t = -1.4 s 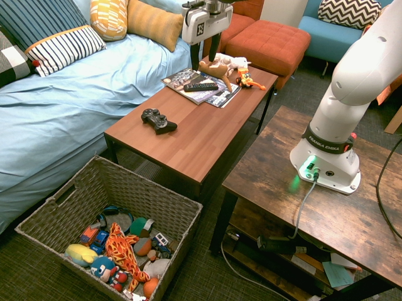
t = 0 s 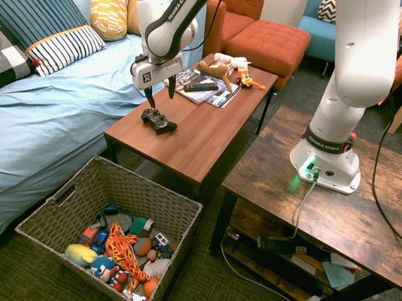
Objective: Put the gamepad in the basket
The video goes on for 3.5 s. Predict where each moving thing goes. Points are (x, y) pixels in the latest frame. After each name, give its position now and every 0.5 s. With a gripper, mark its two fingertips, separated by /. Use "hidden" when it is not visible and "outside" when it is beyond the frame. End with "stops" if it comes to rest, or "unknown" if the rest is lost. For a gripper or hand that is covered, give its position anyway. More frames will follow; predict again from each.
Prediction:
black gamepad: (158, 122) (158, 122) (158, 122) (159, 121) (156, 115) (145, 139) (131, 175) (122, 198)
gripper: (171, 96)/(155, 105) (166, 112)/(151, 121) (166, 116)/(151, 125) (165, 117)/(151, 125) (161, 117)/(151, 122) (146, 112)/(136, 118) (123, 149)/(113, 160) (123, 198)/(114, 211)

